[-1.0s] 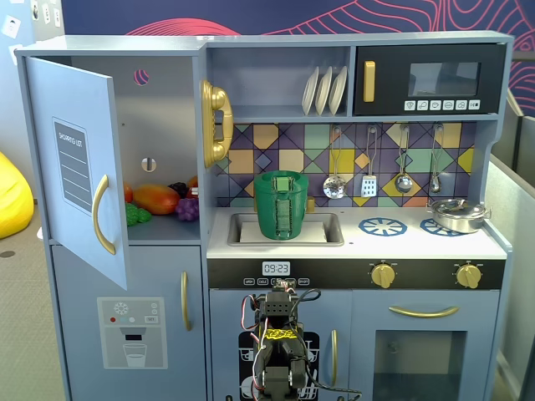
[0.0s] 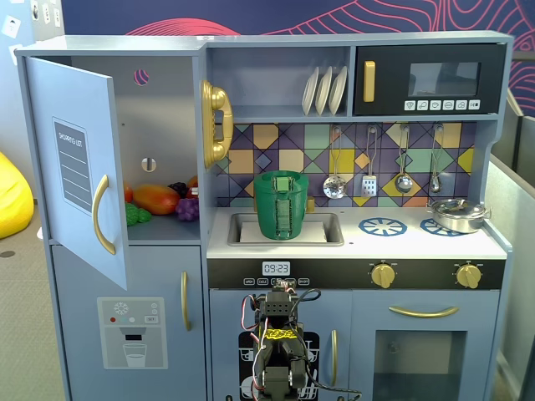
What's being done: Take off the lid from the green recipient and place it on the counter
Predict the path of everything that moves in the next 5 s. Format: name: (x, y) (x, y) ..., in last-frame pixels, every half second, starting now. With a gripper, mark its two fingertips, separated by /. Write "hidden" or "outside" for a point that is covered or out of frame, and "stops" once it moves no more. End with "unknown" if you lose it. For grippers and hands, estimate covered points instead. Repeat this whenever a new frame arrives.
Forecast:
green round lid: (282, 180) (282, 180) (282, 180) (282, 180) (282, 180) (282, 180) (282, 180) (283, 177) (290, 162) (349, 171) (368, 190)
black robot gripper: (279, 322)/(285, 322) (278, 322)/(283, 322) (282, 227)/(293, 227) (281, 212)/(299, 212) (280, 196)/(305, 197) (280, 186)/(306, 186) (278, 184)/(301, 183) (279, 181)/(291, 179) (282, 168)/(294, 166) (336, 175)/(348, 175) (353, 193)/(365, 193)

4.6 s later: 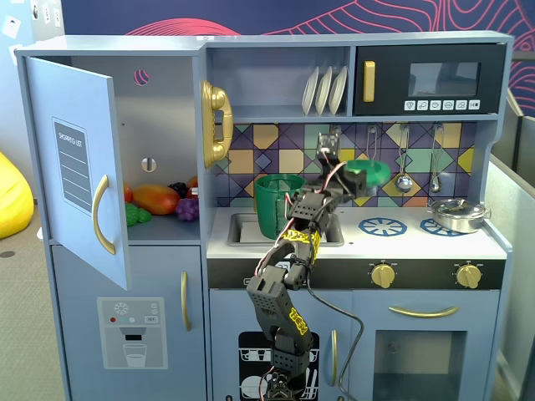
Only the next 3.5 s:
green round lid: (364, 174) (369, 194) (374, 214) (378, 230) stops
black robot gripper: (349, 178)/(361, 178) (354, 197)/(366, 197) (359, 216)/(372, 217) (356, 232)/(370, 234) (324, 241)/(339, 245) (283, 300)/(292, 302) (277, 326)/(284, 326) (278, 322)/(284, 322)

